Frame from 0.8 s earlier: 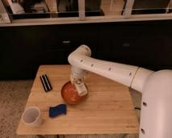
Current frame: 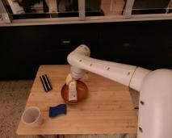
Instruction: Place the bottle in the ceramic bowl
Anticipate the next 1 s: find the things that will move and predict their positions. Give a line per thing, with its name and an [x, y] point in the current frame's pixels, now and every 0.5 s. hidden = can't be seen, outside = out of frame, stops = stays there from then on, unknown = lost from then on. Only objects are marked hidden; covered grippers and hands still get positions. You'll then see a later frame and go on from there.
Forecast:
small white bottle: [73, 91] [76, 91] [73, 91]

